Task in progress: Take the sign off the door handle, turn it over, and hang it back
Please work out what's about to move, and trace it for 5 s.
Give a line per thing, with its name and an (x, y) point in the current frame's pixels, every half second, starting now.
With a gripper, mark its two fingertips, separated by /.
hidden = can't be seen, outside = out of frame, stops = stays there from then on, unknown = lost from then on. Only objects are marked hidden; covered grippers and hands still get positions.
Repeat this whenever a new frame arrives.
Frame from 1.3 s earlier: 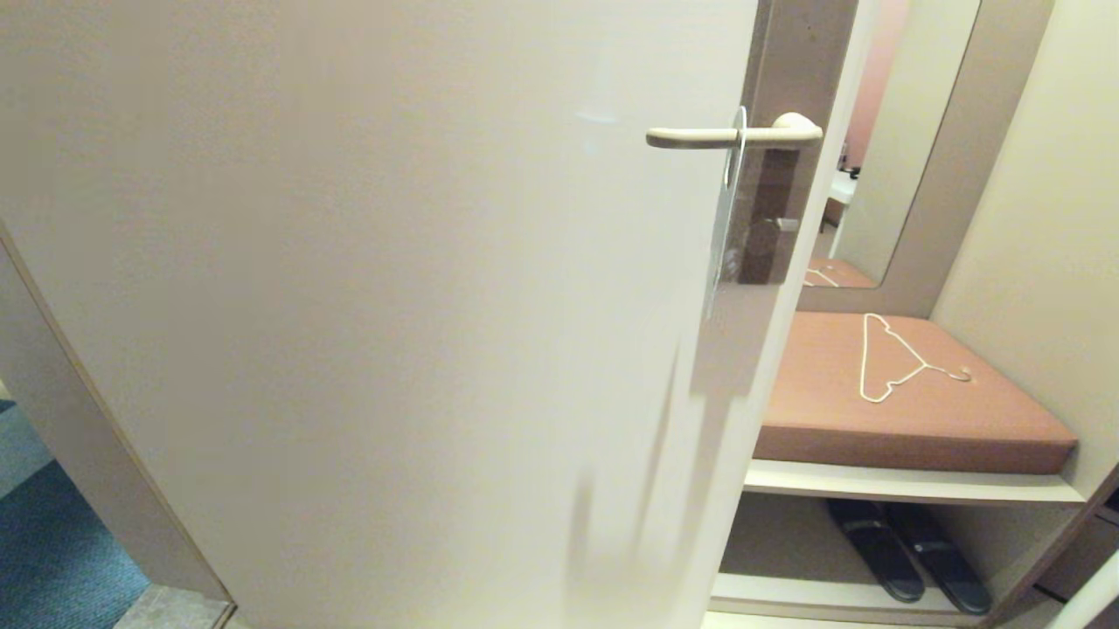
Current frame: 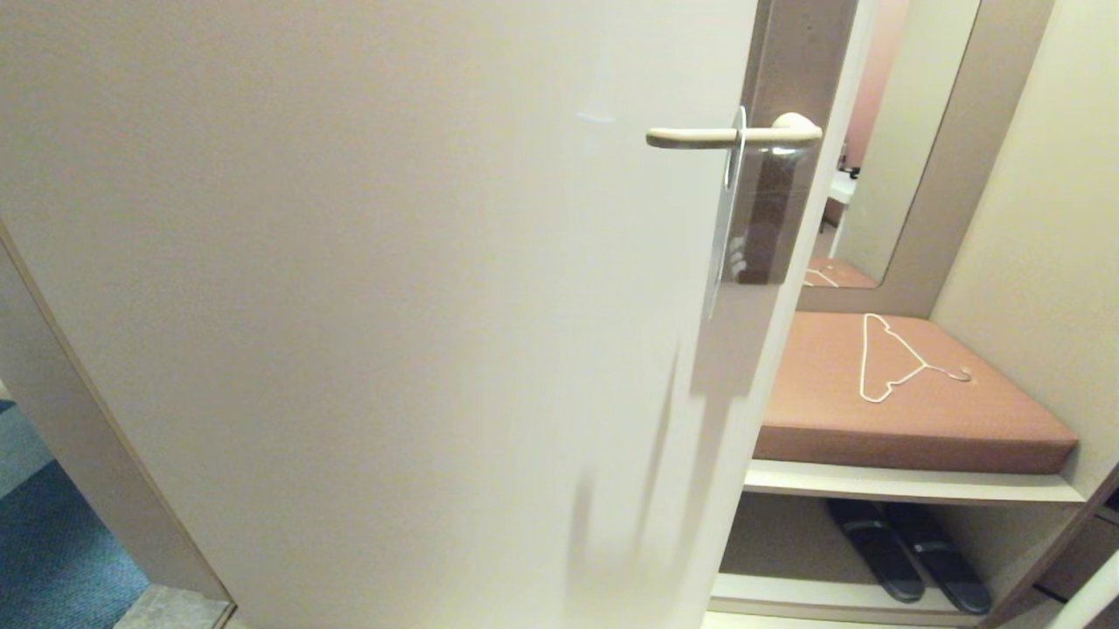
blue do-not-disturb sign: (726, 215) (726, 215) (727, 215) (729, 214) (731, 214) (735, 213) (746, 208) (751, 206) (764, 206) (785, 206) (795, 206)
robot's right gripper: outside (1023, 292)/(1025, 291) (819, 240)/(820, 239) (705, 217)/(707, 216) (702, 229)/(703, 229) (727, 220)/(729, 219) (759, 217)/(761, 216) (763, 216)/(765, 216) (780, 208)/(782, 207) (830, 213)/(832, 213) (846, 236)/(848, 236)

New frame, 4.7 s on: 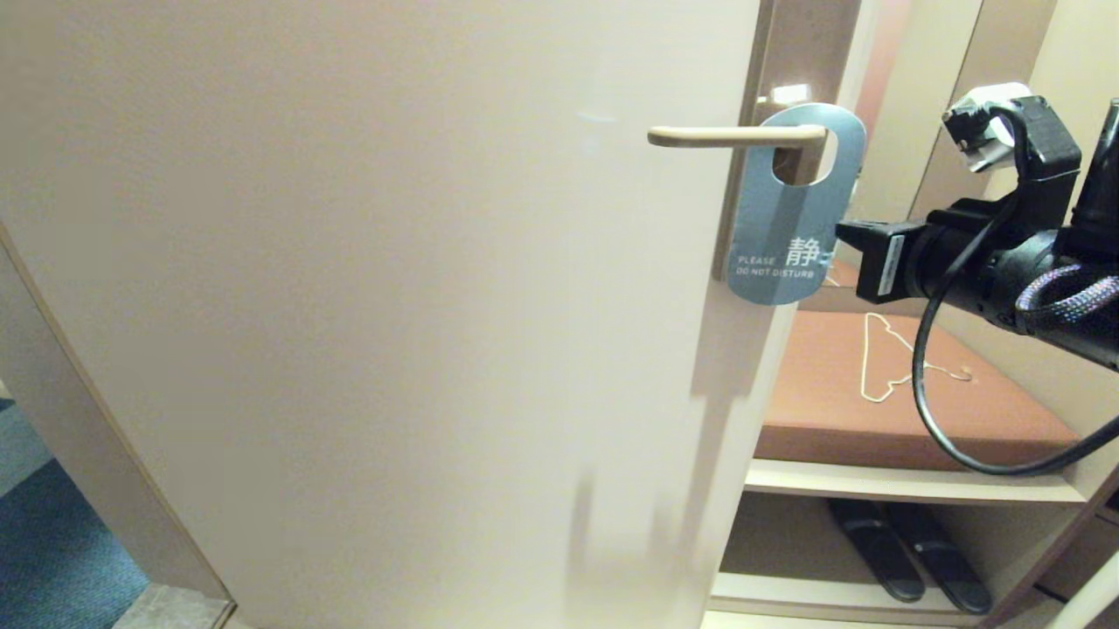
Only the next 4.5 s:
robot's right gripper: (839, 222)/(841, 222) (866, 264)/(868, 263) (954, 333)/(956, 332) (1064, 457)/(1067, 457) (1113, 602)/(1115, 601) outside outside outside stops

